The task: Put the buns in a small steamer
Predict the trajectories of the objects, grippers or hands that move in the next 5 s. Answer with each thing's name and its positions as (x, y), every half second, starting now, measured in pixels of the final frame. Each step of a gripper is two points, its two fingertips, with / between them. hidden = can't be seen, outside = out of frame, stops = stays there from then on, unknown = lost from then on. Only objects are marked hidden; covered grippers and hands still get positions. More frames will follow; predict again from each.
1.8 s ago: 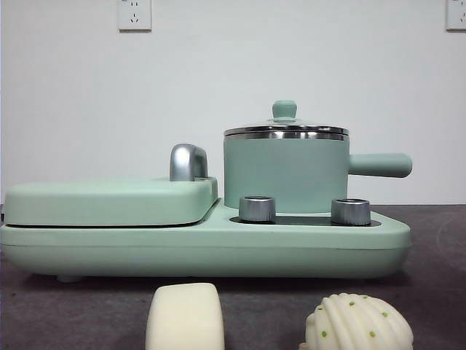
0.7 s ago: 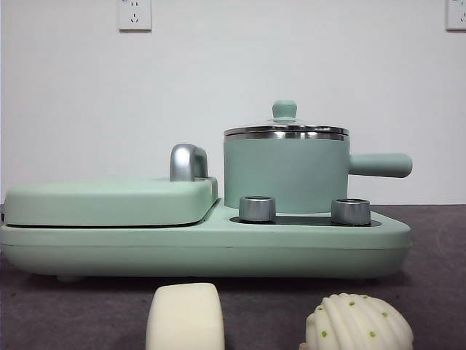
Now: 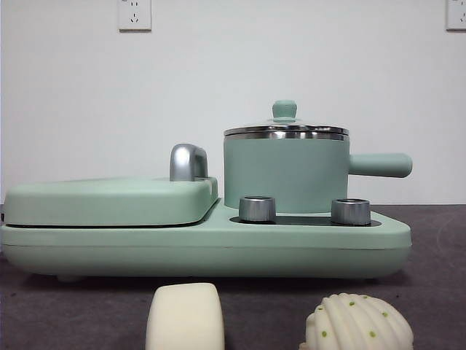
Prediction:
glass lid with green knob: (285, 124) (285, 124) (285, 124) (285, 124) (285, 124) (285, 124) (285, 124) (285, 124) (285, 124) (287, 124) (282, 100)
left gripper: outside outside outside (76, 14)/(98, 0) (126, 24)/(157, 0) (196, 60)/(238, 2) (235, 76)/(284, 39) (265, 98)/(320, 81) (268, 118)/(309, 109) (273, 117)/(301, 113) (270, 89)/(294, 86)

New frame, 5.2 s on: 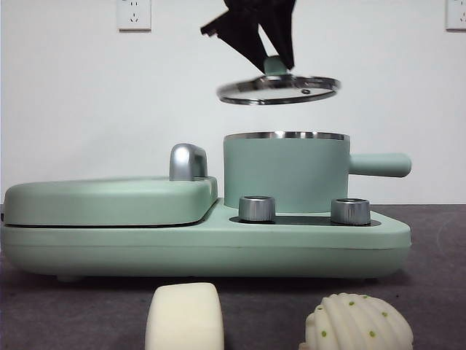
glass lid with green knob: (278, 86) (209, 86) (151, 94) (131, 96) (124, 97) (122, 97) (122, 97) (122, 97) (122, 97) (124, 97) (133, 96)
plain white rectangular bun: (185, 324) (185, 324) (185, 324) (185, 324) (184, 304) (252, 88) (273, 141) hidden hidden hidden hidden
left gripper: (267, 73)/(291, 69) (200, 72)/(222, 71) (144, 81)/(165, 81) (125, 82)/(147, 82) (117, 85)/(138, 84) (117, 85)/(137, 84) (116, 85)/(137, 84) (116, 85)/(137, 84) (116, 85)/(137, 84) (118, 84)/(139, 84) (126, 84)/(147, 83)
right gripper: outside outside (142, 69)/(254, 145) (113, 326)/(253, 319) (152, 304)/(220, 292) (236, 86)/(271, 86) (261, 139)/(283, 140) (257, 149)/(282, 151) (242, 128)/(288, 136) (285, 4)/(336, 28) outside

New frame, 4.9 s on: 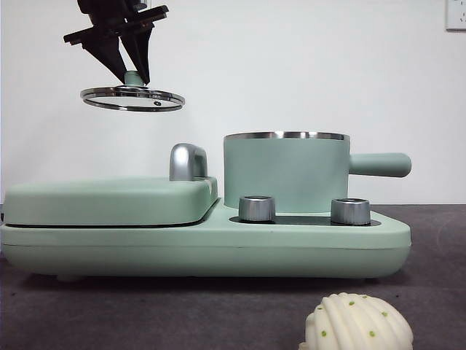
glass lid with green knob: (133, 96) (133, 96) (133, 96) (133, 96) (133, 96) (133, 96) (133, 96) (148, 95) (201, 88) (260, 77) (285, 75)
twisted bun with green flecks: (358, 332) (358, 332) (361, 312) (345, 205) (313, 97) (309, 147) hidden hidden hidden hidden hidden
left gripper: (126, 84)/(147, 83) (126, 84)/(147, 83) (126, 84)/(147, 83) (126, 84)/(147, 83) (126, 84)/(147, 83) (126, 84)/(147, 83) (126, 84)/(147, 83) (141, 82)/(162, 81) (192, 74)/(215, 73) (248, 61)/(275, 60) (271, 59)/(299, 56)
right gripper: outside (330, 286)/(409, 286) (335, 292)/(395, 285) (323, 202)/(363, 194) (299, 95)/(324, 91) (293, 145)/(318, 144) (286, 118)/(324, 123) outside outside outside outside

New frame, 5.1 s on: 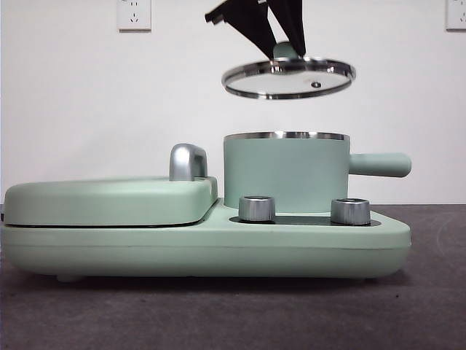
glass lid with green knob: (288, 76) (286, 115) (286, 123) stops
left gripper: (274, 60)/(302, 56) (275, 103)/(301, 100) (275, 114)/(300, 112) (266, 91)/(300, 78) (245, 34)/(299, 0) outside outside outside outside outside outside

